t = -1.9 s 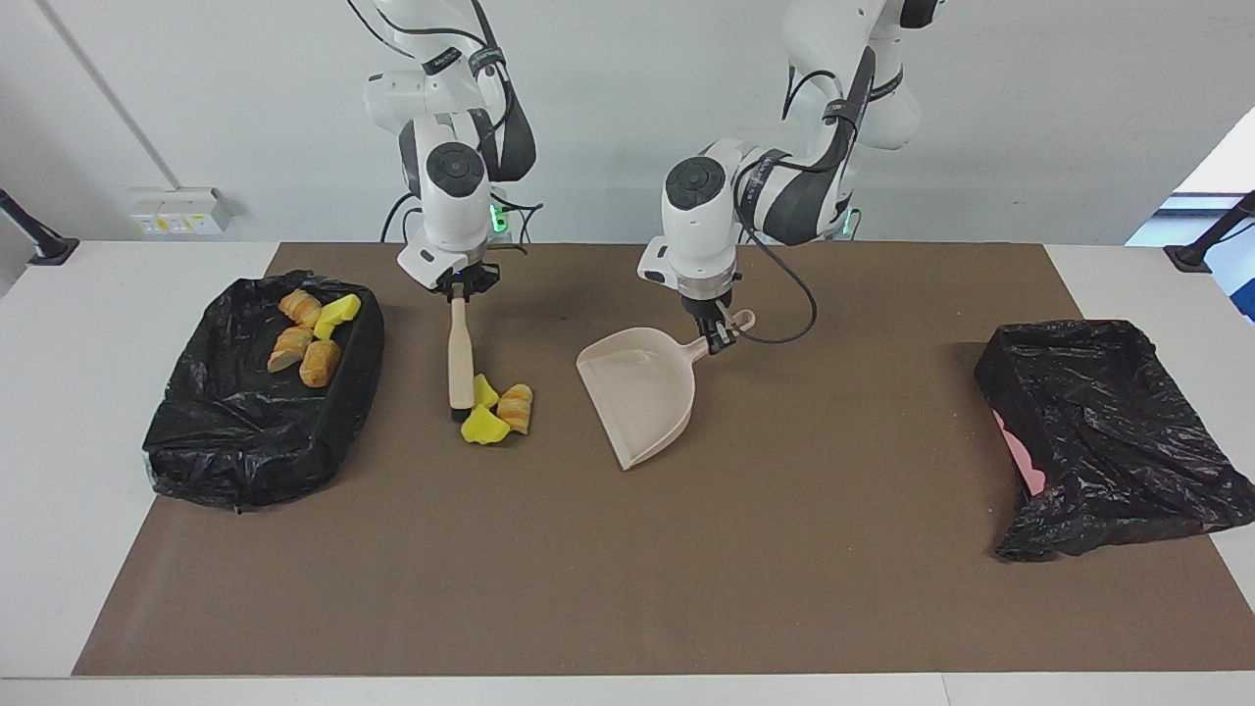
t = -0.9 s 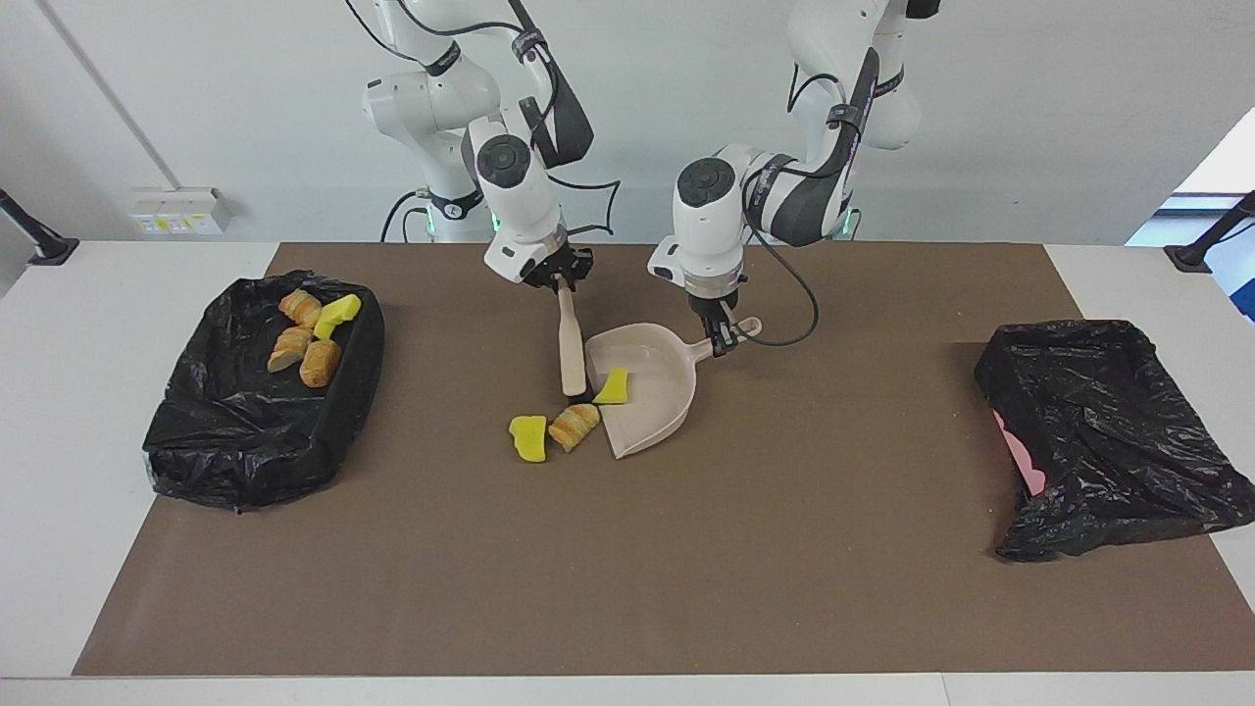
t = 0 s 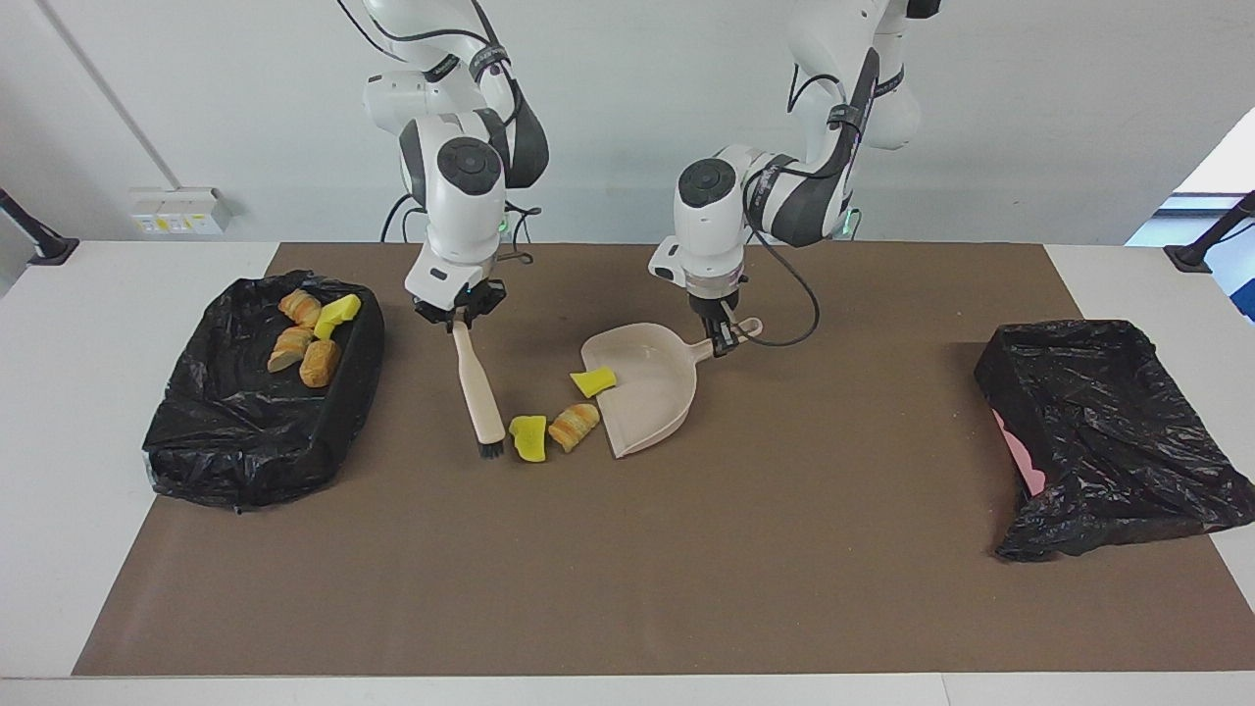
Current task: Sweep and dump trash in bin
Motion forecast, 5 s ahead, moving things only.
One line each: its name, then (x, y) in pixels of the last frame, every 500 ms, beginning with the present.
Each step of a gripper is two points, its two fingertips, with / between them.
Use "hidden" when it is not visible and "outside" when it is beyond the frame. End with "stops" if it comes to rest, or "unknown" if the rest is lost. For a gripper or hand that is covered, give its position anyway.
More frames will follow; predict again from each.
beige hand brush: (477, 388) (515, 413) (596, 373) (582, 345) (584, 309) (590, 297) (613, 287) (625, 286) stops
beige dustpan: (645, 382) (645, 382) (648, 383) (653, 385) (674, 392) (696, 396) (876, 383) (1062, 372) (1147, 371) (1178, 367) (1197, 344)
yellow sponge wedge: (594, 380) (596, 380) (626, 373) (633, 374) (656, 380) (678, 382) (851, 366) (1026, 357) (1108, 357) (1141, 359) (1127, 356)
yellow sponge chunk: (527, 437) (543, 433) (634, 410) (639, 410) (660, 416) (682, 418) (860, 403) (1053, 390) (1135, 389) (1156, 390) (1125, 387)
bread piece: (573, 426) (581, 424) (666, 404) (672, 405) (695, 412) (717, 415) (903, 406) (1105, 388) (1189, 385) (1206, 389) (1162, 392)
robot's left gripper: (713, 342)/(719, 355) (713, 342)/(719, 356) (714, 343)/(721, 356) (721, 347)/(727, 360) (751, 355)/(758, 369) (895, 350)/(904, 365) (1044, 333)/(1058, 347) (1158, 311)/(1178, 324) outside outside outside
robot's right gripper: (455, 323)/(470, 320) (488, 358)/(502, 354) (577, 322)/(590, 318) (569, 301)/(583, 298) (580, 249)/(594, 249) (604, 233)/(618, 233) (615, 242)/(628, 243) (618, 245)/(630, 245) (617, 248)/(631, 248) (600, 256)/(647, 256) (570, 282)/(621, 285)

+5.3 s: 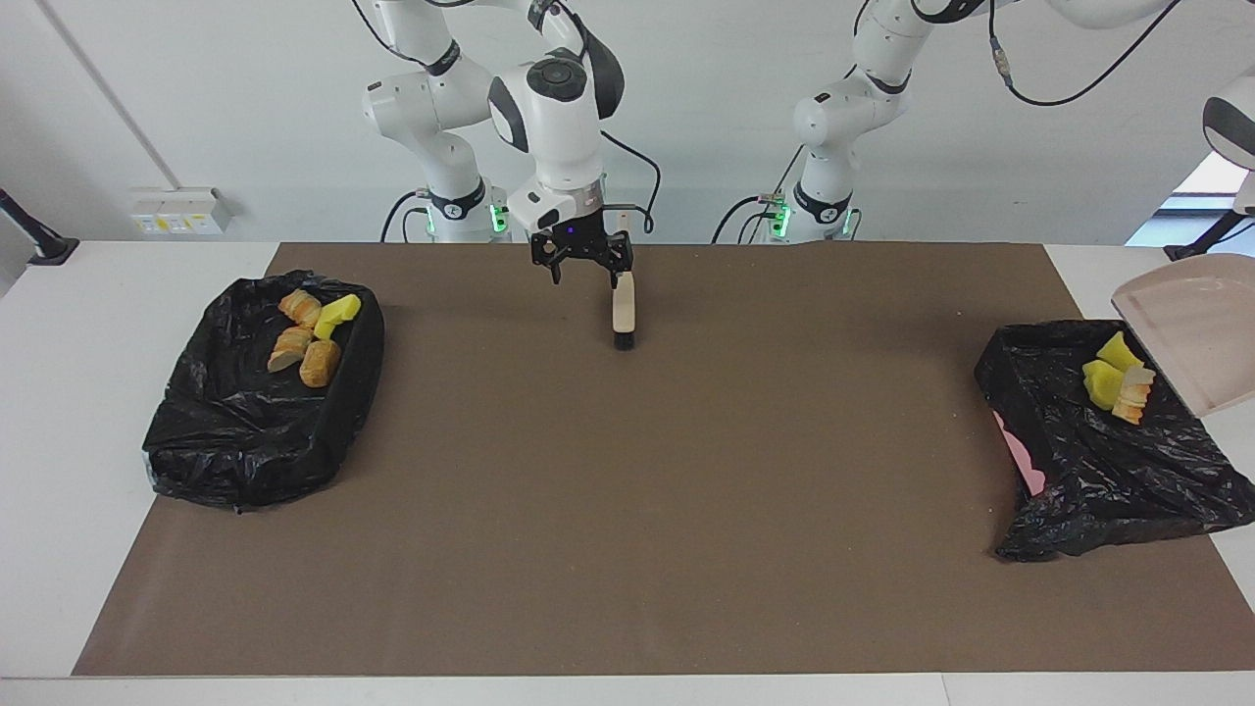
beige dustpan: (1210, 328) (1195, 312) (1038, 369) (873, 415) (750, 445) (688, 466) (644, 481) (635, 484) stops
robot's left gripper: outside (1228, 260)/(1249, 274) (1028, 311)/(1048, 321) (870, 335)/(889, 340) (734, 365)/(753, 367) (668, 386)/(687, 387) (640, 398)/(658, 400) (630, 401)/(655, 403) (627, 374)/(686, 380) (733, 332)/(798, 336) (891, 288)/(966, 297)
robot's right gripper: (553, 280)/(607, 284) (495, 273)/(554, 277) (384, 271)/(448, 278) (299, 248)/(368, 254) (261, 243)/(331, 251) (259, 215)/(330, 218) stops

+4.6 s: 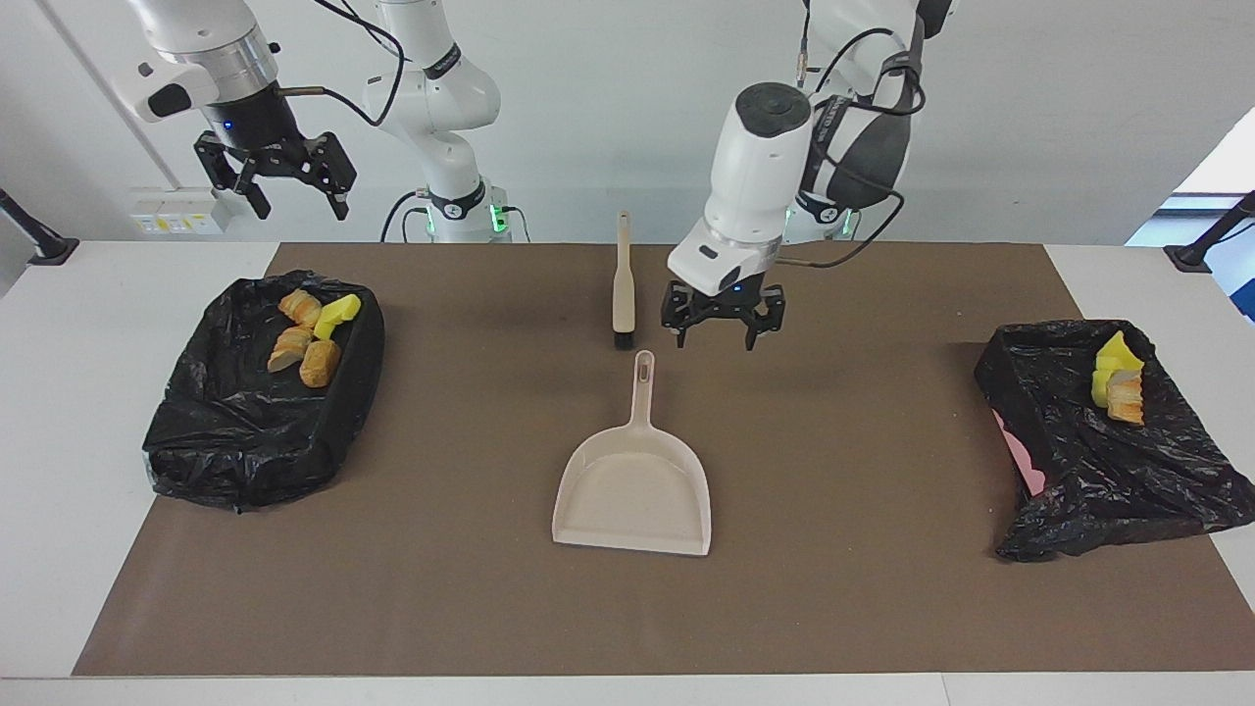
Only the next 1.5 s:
robot's left gripper: (776, 319)/(843, 325) (937, 268)/(1015, 279) (959, 223)/(1034, 233) (962, 203)/(1034, 214)

